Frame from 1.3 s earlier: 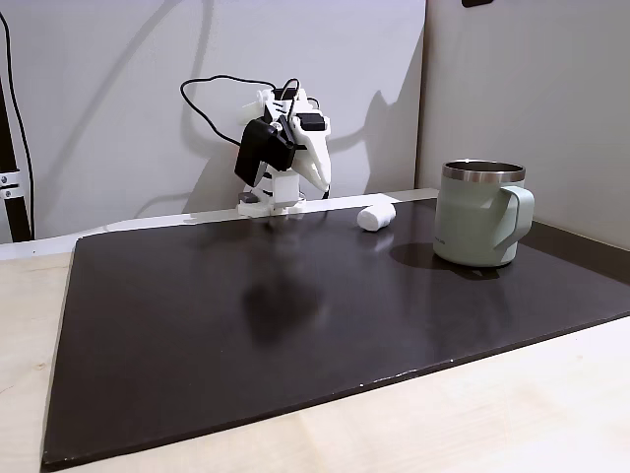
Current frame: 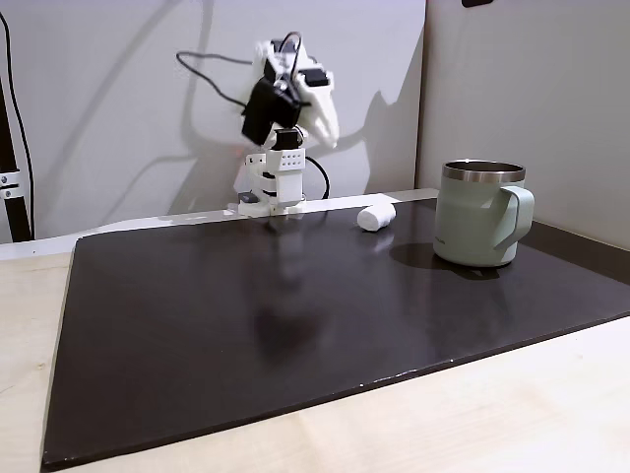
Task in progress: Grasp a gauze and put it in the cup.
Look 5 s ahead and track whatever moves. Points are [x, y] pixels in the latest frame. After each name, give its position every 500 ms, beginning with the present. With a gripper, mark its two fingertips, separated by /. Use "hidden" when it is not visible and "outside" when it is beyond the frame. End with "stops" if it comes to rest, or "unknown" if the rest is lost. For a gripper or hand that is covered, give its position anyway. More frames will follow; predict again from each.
white gauze roll: [376, 217] [376, 217] [376, 217] [376, 217] [376, 217] [372, 207] [385, 158] [408, 104] [447, 124] [474, 137] [481, 141]
white robot gripper: [330, 147]/[335, 146] [347, 153]/[363, 152] [359, 184]/[382, 185] [367, 202]/[395, 211] [367, 213]/[391, 226] [363, 206]/[380, 219] [380, 158]/[396, 169] [407, 103]/[424, 109] [444, 123]/[464, 128] [471, 137]/[492, 141] [480, 144]/[511, 134]

